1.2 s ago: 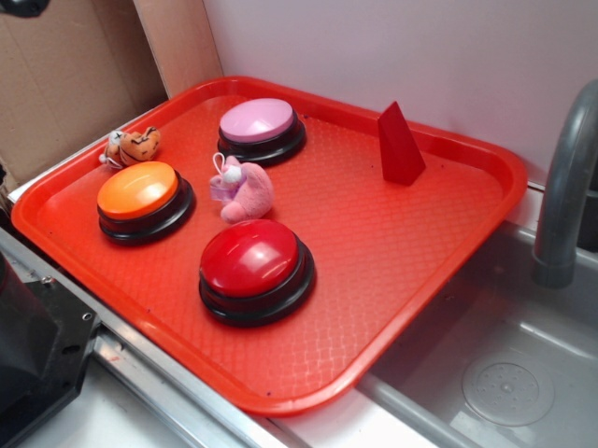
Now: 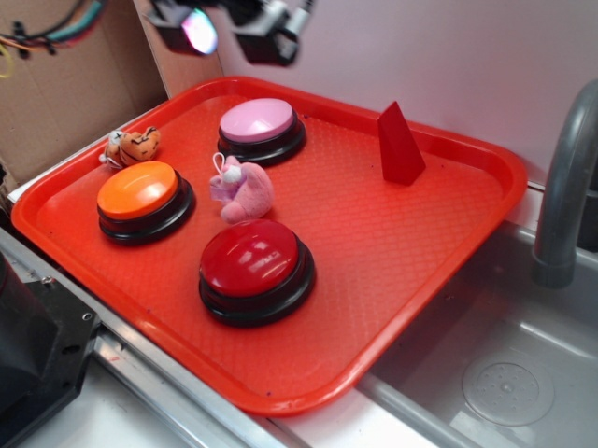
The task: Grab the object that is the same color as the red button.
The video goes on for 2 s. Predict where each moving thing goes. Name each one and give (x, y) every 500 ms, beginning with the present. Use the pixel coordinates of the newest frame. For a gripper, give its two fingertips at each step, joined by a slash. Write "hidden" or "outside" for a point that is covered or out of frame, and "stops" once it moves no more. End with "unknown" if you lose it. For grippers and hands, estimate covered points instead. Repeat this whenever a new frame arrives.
red triangular block: (400, 147) (400, 147) (400, 147) (372, 137) (326, 119)
robot's right gripper: (211, 56)/(276, 62) (323, 115)/(389, 123) (367, 138)/(422, 148) (382, 150)/(413, 156) (316, 114)/(343, 121)

